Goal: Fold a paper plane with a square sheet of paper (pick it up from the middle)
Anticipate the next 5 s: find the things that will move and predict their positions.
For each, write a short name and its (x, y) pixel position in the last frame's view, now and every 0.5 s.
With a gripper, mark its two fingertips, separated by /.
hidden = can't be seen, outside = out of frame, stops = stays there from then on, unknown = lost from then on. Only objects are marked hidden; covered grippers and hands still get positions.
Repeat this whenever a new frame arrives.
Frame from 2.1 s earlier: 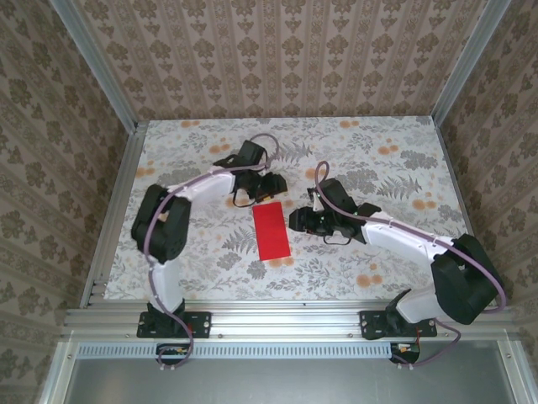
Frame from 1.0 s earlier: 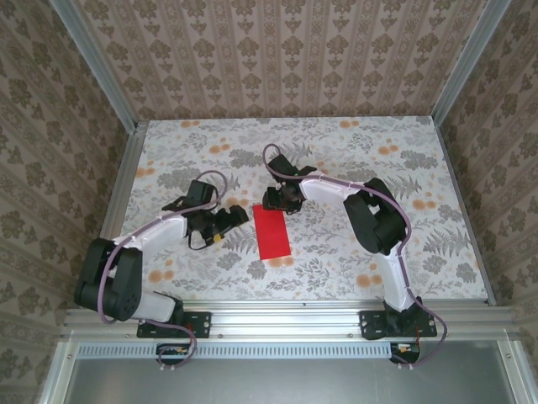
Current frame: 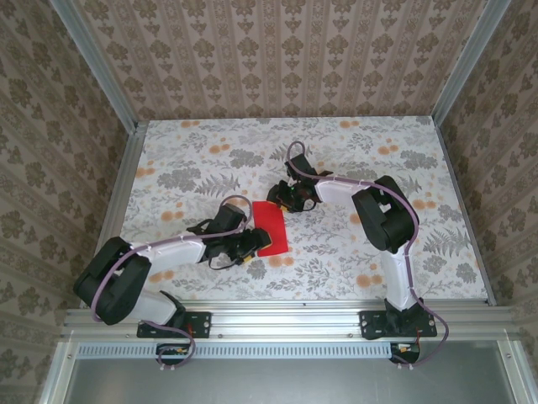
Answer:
robot's left gripper: (254, 254)/(268, 244) (255, 253)/(268, 244) (255, 253)/(268, 244) (260, 252)/(270, 244) (264, 244)/(272, 238) (266, 242)/(275, 237) (267, 244)/(273, 240) (259, 245)/(260, 245) (263, 240)/(263, 239) (264, 243)/(265, 243) (272, 238)/(278, 236)
robot's right gripper: (271, 201)/(280, 207) (270, 201)/(278, 206) (272, 206)/(280, 210) (272, 206)/(281, 210) (272, 206)/(281, 210) (272, 206)/(281, 211) (272, 206)/(281, 211) (273, 204)/(282, 208) (280, 218)/(284, 220) (282, 227)/(286, 229) (283, 230)/(286, 231)

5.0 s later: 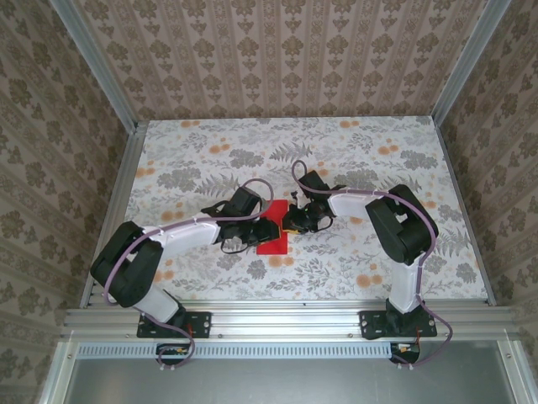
robot's left gripper: (272, 238)/(278, 236) (275, 234)/(283, 230) (275, 234)/(285, 229) (279, 235)/(285, 232) (280, 235)/(284, 233) (280, 235)/(284, 233) (280, 235)/(283, 233) (269, 240)/(278, 235) (263, 246)/(266, 245) (261, 249)/(264, 248) (261, 249)/(263, 248)
robot's right gripper: (283, 230)/(286, 231) (281, 229)/(285, 231) (281, 228)/(287, 230) (283, 226)/(287, 228) (281, 219)/(286, 223) (287, 227)/(293, 230) (288, 230)/(290, 231) (288, 227)/(288, 227) stops

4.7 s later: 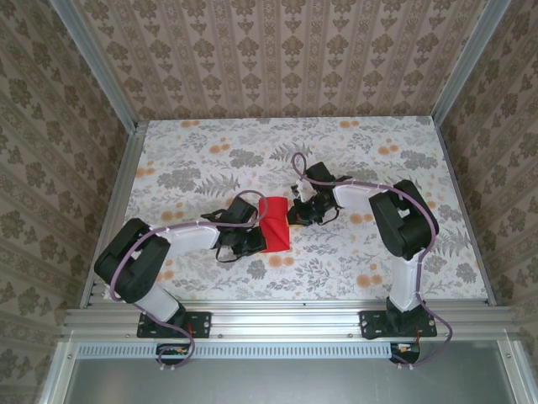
robot's left gripper: (261, 249)/(264, 248) (261, 249)/(263, 248) (265, 241)/(270, 239) (266, 246)/(268, 245) (265, 246)/(267, 245) (265, 246)/(267, 246) (265, 247)/(267, 246) (268, 236)/(272, 235) (275, 229)/(277, 228) (273, 231)/(275, 230) (271, 233)/(274, 232)

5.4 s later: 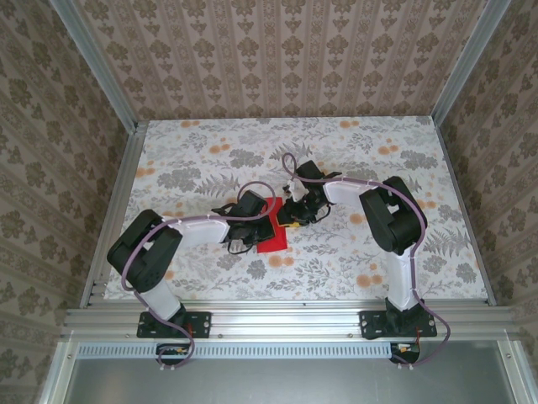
robot's left gripper: (269, 235)/(271, 234) (269, 234)/(273, 233) (271, 228)/(275, 226) (273, 227)/(276, 226) (274, 225)/(277, 223) (275, 228)/(276, 228) (275, 228)/(275, 228) (276, 227)/(276, 227) (275, 227)/(276, 226) (272, 227)/(275, 225) (264, 236)/(267, 235)
robot's right gripper: (278, 225)/(285, 226) (280, 224)/(285, 226) (282, 225)/(286, 226) (282, 225)/(286, 226) (282, 225)/(286, 226) (283, 224)/(286, 225) (283, 225)/(287, 226) (280, 236)/(285, 238) stops

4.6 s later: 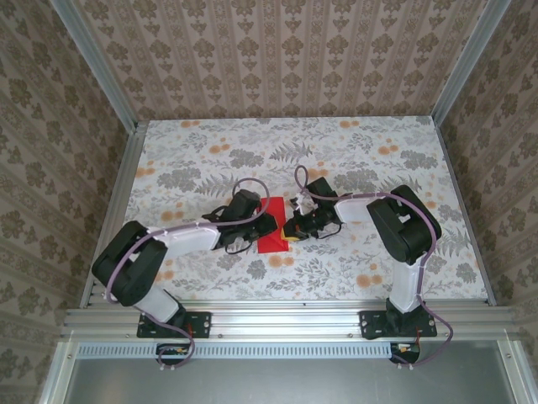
robot's left gripper: (270, 227)/(274, 225) (264, 236)/(266, 235) (262, 243)/(263, 243) (263, 243)/(263, 243) (263, 243)/(263, 243) (263, 243)/(263, 243) (267, 232)/(269, 231) (276, 225)/(277, 225) (275, 228)/(276, 228) stops

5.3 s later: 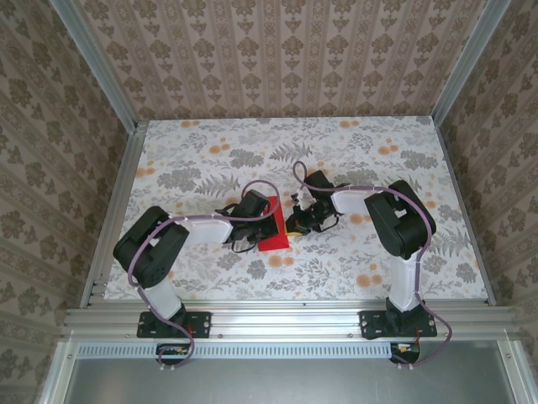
robot's left gripper: (274, 231)/(275, 231) (274, 231)/(275, 231) (274, 231)/(274, 231) (274, 231)/(274, 230) (274, 231)/(274, 230) (274, 230)/(274, 230) (273, 230)/(274, 230) (265, 226)/(265, 225) (252, 219)/(254, 218) (273, 229)/(274, 229) (277, 236)/(277, 236)
robot's right gripper: (286, 233)/(286, 233) (286, 226)/(290, 227) (281, 235)/(283, 236) (282, 241)/(284, 241) (287, 240)/(289, 240) (285, 243)/(287, 243) stops

